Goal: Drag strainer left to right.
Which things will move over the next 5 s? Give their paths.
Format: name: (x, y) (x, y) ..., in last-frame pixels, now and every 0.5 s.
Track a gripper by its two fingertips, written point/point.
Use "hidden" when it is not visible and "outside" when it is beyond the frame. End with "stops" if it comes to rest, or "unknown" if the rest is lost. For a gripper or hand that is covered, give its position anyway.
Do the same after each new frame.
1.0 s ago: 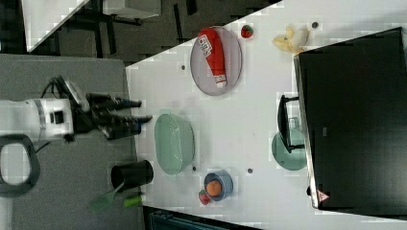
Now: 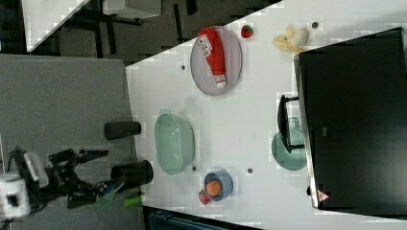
green oval strainer: (174, 143) (174, 143) (174, 143) (174, 143) (176, 143) (180, 142) (185, 141) (194, 139) (210, 136) (226, 133) (235, 133)
black robot gripper: (108, 153)/(124, 180) (127, 151)/(138, 175) (146, 149)/(152, 170) (165, 139)/(169, 161) (180, 131)/(183, 153) (185, 130)/(187, 154) (190, 129)/(192, 154) (201, 126)/(203, 153) (219, 121)/(221, 150) (237, 116)/(239, 146) (243, 116)/(247, 144)

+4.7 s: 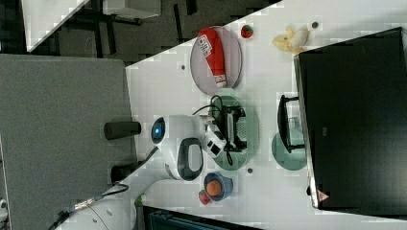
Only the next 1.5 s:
black robot gripper: (245, 114)/(247, 145) (240, 118)/(248, 143) (216, 123)/(228, 146) (170, 129)/(181, 155)

